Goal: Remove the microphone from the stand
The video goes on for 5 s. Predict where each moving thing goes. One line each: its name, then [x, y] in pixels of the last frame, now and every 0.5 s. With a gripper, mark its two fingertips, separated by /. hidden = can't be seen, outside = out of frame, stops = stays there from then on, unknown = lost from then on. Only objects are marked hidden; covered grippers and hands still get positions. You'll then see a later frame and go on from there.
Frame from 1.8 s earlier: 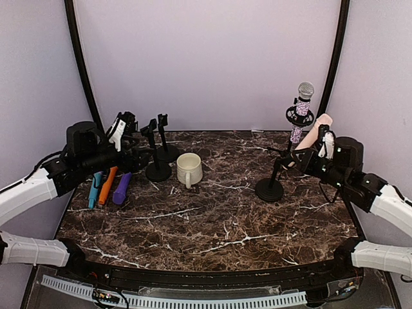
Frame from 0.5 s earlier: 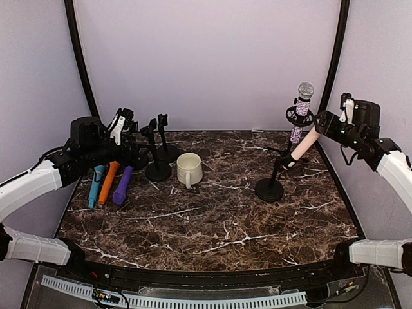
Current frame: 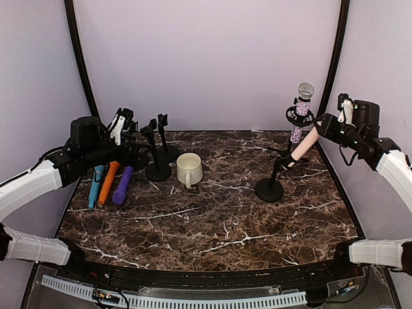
pale pink microphone: [308, 140] [292, 150] [272, 158] [255, 161] [254, 161] [255, 159] [256, 157] [259, 154] [270, 140] [280, 132] [276, 135]
black round-base microphone stand: [272, 181] [255, 194] [237, 205] [223, 209] [223, 209] [225, 209] [225, 209] [225, 209] [223, 208] [181, 196] [156, 182]
robot's left gripper: [135, 139]/[151, 147] [141, 140]/[155, 149] [170, 154]/[183, 166] [208, 181]/[222, 195] [221, 184]/[230, 193] [225, 187]/[229, 192] [225, 188]/[229, 194] [225, 188]/[229, 194] [224, 188]/[228, 193] [175, 173]/[180, 177] [150, 161]/[156, 163]
robot's right gripper: [315, 121]/[324, 126] [306, 125]/[315, 130] [278, 133]/[287, 137] [261, 135]/[271, 139] [260, 135]/[271, 139] [258, 134]/[268, 136] [259, 134]/[268, 134] [265, 129]/[275, 132] [279, 111]/[290, 115] [293, 103]/[303, 107] [288, 105]/[298, 110]

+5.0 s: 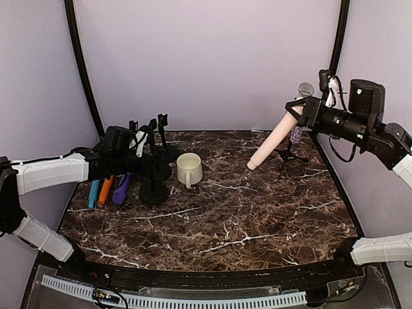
pale pink microphone: [276, 135] [264, 144] [250, 152] [231, 161] [223, 166] [216, 168] [152, 172] [120, 177] [129, 181] [133, 185] [133, 187]
robot's left gripper: [151, 161]/[156, 163] [149, 156]/[162, 161] [134, 135]/[154, 141] [212, 150]/[224, 160] [225, 165]/[230, 171] [224, 164]/[228, 169] [148, 168]/[156, 170] [118, 174]/[126, 174] [132, 180]/[139, 181] [130, 182]/[139, 183] [127, 179]/[140, 182]
robot's right gripper: [288, 106]/[297, 110] [274, 116]/[284, 119] [258, 126]/[266, 128] [234, 134]/[239, 132] [226, 138]/[230, 134] [225, 134]/[234, 129] [252, 123]/[270, 126] [267, 123]/[284, 130] [269, 128]/[287, 135] [268, 131]/[286, 139] [270, 134]/[289, 142]

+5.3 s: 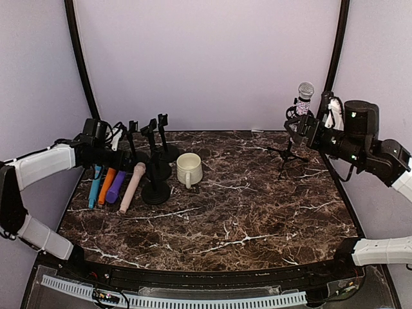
glittery microphone with silver head: [301, 112] [301, 112] [301, 112] [299, 112] [293, 114] [267, 128] [251, 145] [258, 157] [268, 164] [271, 162] [271, 157]
black tripod stand with shock mount: [291, 140] [291, 140] [291, 140] [290, 140] [280, 146] [248, 167] [232, 184] [235, 192] [240, 196] [242, 195] [241, 190]
robot's left gripper: [117, 157]/[133, 162] [105, 140]/[123, 145] [106, 140]/[123, 145] [106, 140]/[123, 145] [107, 139]/[125, 144] [133, 135]/[148, 145] [188, 152]/[195, 168] [215, 163]/[221, 179] [232, 168]/[234, 178] [239, 175]/[239, 178] [238, 174]/[239, 176]
robot's right gripper: [286, 123]/[309, 132] [294, 112]/[320, 119] [291, 98]/[315, 101] [294, 96]/[309, 96] [292, 95]/[303, 95] [264, 109]/[271, 106] [248, 126]/[251, 120] [257, 142]/[263, 129] [267, 139]/[274, 126] [269, 138]/[277, 126] [278, 133]/[287, 122]

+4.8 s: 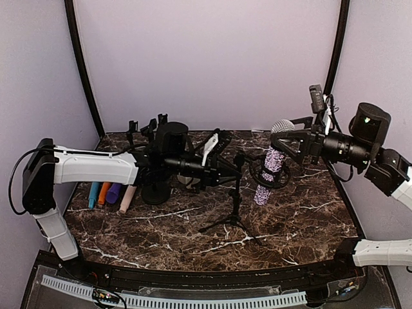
glittery microphone with silver head: [272, 161] [268, 151] [258, 130] [264, 132] [263, 133] [263, 133] [263, 133] [263, 133] [263, 133] [263, 133] [265, 139]
black tripod stand with shock mount: [243, 194] [239, 185] [237, 173] [240, 174] [240, 174] [240, 174] [240, 174] [240, 174] [240, 175] [240, 175] [242, 183]
robot's left gripper: [240, 174]/[241, 177] [232, 164]/[234, 167] [227, 154]/[230, 155] [225, 157]/[240, 165] [212, 156]/[225, 166] [216, 173]/[221, 188] [219, 174]/[223, 191] [223, 173]/[225, 185] [224, 176]/[225, 182] [224, 177]/[226, 183] [225, 186]/[226, 190]
robot's right gripper: [272, 137]/[280, 125] [289, 125]/[300, 117] [291, 127]/[305, 121] [288, 129]/[303, 124] [289, 126]/[306, 124] [292, 127]/[309, 127] [292, 128]/[309, 128] [288, 130]/[306, 129] stops

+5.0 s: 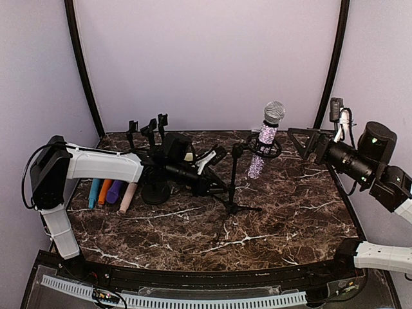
glittery microphone with silver head: [265, 139] [266, 141] [266, 142] [266, 142] [266, 142] [266, 142] [267, 143] [270, 147] [270, 151] stops
black tripod stand with shock mount: [242, 183] [243, 185] [243, 186] [243, 186] [243, 186] [243, 186] [243, 187] [246, 190] [247, 194] stops
robot's left gripper: [225, 187]/[227, 191] [225, 192]/[227, 194] [223, 188]/[228, 194] [222, 186]/[226, 204] [224, 189]/[227, 203] [225, 185]/[227, 197] [226, 190]/[228, 197] [229, 198]/[231, 204] [229, 203]/[231, 207] [224, 196]/[229, 208] [225, 191]/[228, 208]

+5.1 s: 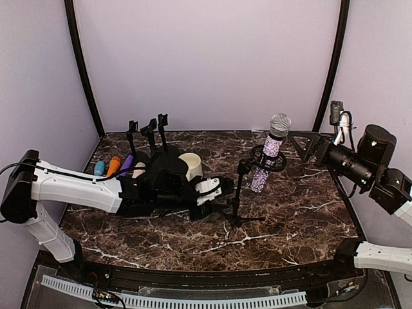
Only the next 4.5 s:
robot's left gripper: [226, 193]/[228, 207] [230, 198]/[231, 210] [230, 199]/[231, 206] [229, 203]/[231, 208] [229, 206]/[231, 209] [221, 206]/[225, 215] [222, 195]/[227, 212] [226, 202]/[229, 217] [228, 200]/[230, 213] [229, 204]/[231, 211]

